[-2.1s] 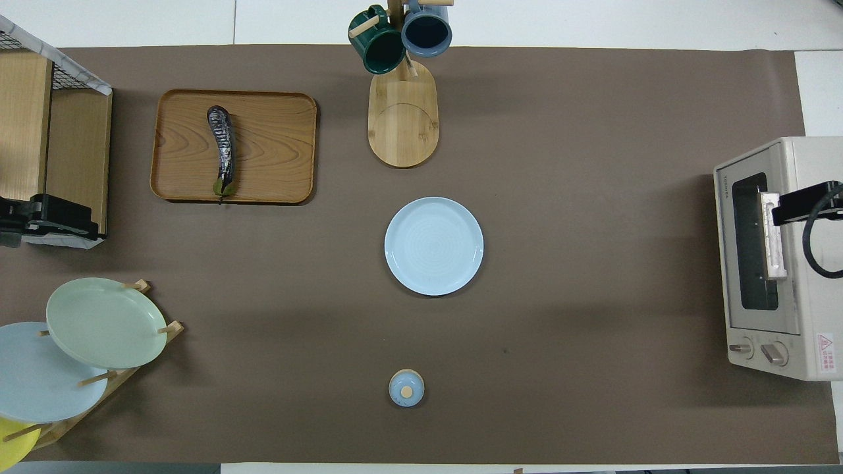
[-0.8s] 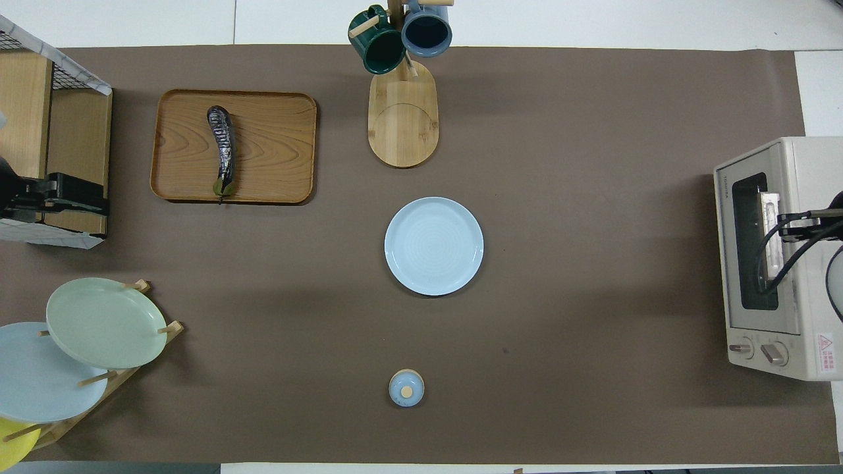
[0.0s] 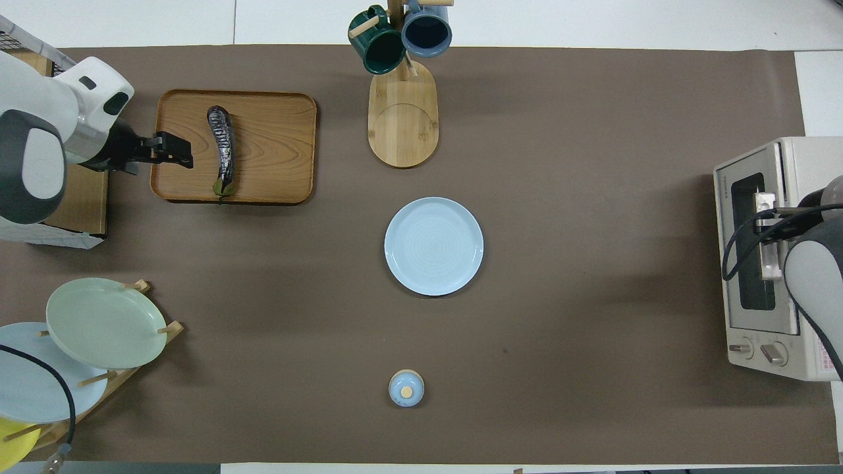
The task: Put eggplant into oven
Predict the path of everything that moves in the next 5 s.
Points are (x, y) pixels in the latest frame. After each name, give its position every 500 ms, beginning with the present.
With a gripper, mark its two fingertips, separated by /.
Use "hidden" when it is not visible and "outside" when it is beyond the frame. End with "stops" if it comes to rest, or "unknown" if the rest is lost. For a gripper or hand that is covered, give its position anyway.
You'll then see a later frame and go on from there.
dark purple eggplant: (224, 151) (224, 151) (225, 152) (227, 151) (278, 174) (392, 228) (437, 244) (441, 244) (439, 244) hidden hidden
oven door with glass window: (756, 241) (713, 242) (688, 246) stops
robot's left gripper: (188, 158)/(137, 165) (255, 153)/(212, 157) (249, 154)/(211, 155) (237, 157)/(226, 157) (260, 165)/(246, 168) (410, 229)/(396, 232) (435, 239)/(421, 242) (399, 211)/(349, 223) (247, 172)/(195, 180) (188, 169)/(137, 175) (183, 166)/(130, 172)
robot's right gripper: (767, 236)/(766, 236) (688, 236)/(687, 236) (634, 241)/(633, 241) (618, 232)/(617, 232) (716, 240)/(715, 239) (770, 248)/(770, 248) (758, 254)/(757, 254) (734, 246)/(701, 244) (486, 226)/(456, 225) (431, 239)/(403, 241) (408, 248)/(381, 253)

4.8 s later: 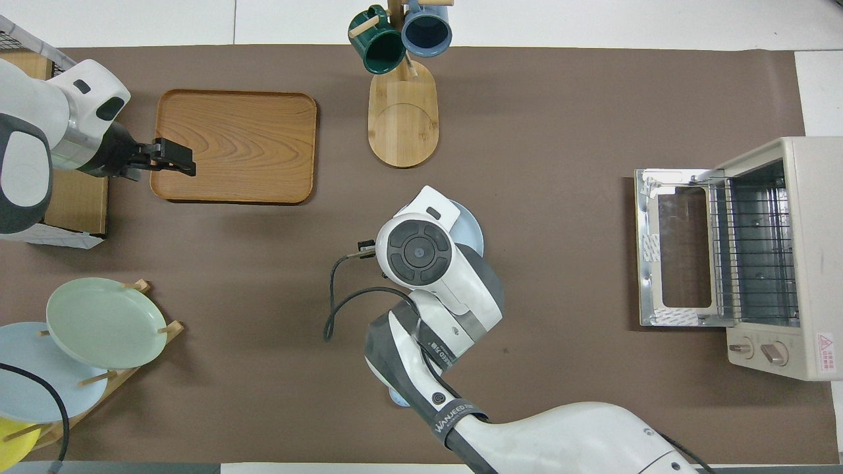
dark purple eggplant: hidden (439, 244) (444, 248) (497, 233) hidden hidden hidden hidden hidden (765, 246) (765, 246)
light blue plate: (433, 246) (433, 247) (439, 250) (491, 237) hidden hidden (752, 251) (746, 250) hidden (753, 255) (753, 255)
robot's left gripper: (188, 167)/(136, 172) (145, 171)/(84, 174) (106, 217)/(35, 219) (116, 213)/(47, 215) (110, 211)/(40, 212) stops
robot's right gripper: (413, 243)/(386, 247) (400, 264)/(375, 269) (393, 267)/(390, 267) (458, 244)/(456, 245) (616, 235)/(615, 235) (706, 254)/(704, 254) (709, 256)/(703, 257) (706, 249)/(682, 251) (620, 239)/(620, 239) (628, 250)/(628, 250) (634, 250)/(634, 250)

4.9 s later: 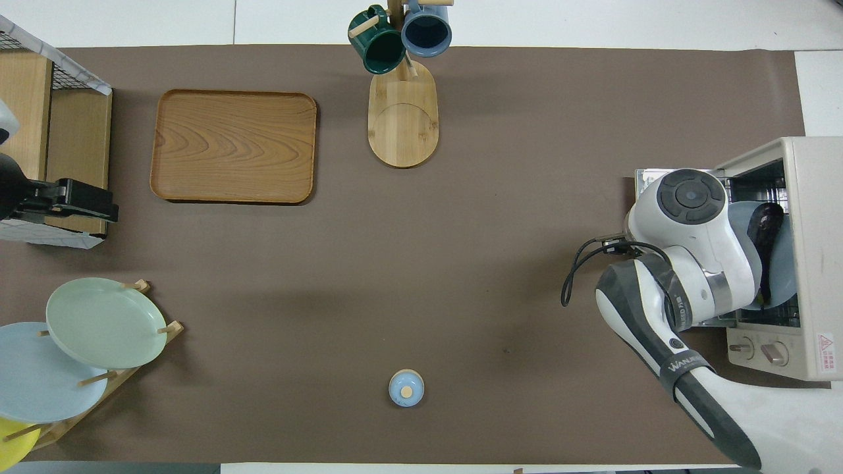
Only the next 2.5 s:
light blue plate: (753, 255) hidden (786, 255) stops
oven door with glass window: (684, 248) (711, 243) (742, 241) (756, 241) stops
robot's right gripper: (634, 250)/(633, 250) (676, 239)/(675, 239) (771, 237)/(765, 239) (826, 229)/(803, 232) outside/(772, 225) (839, 217)/(767, 220)

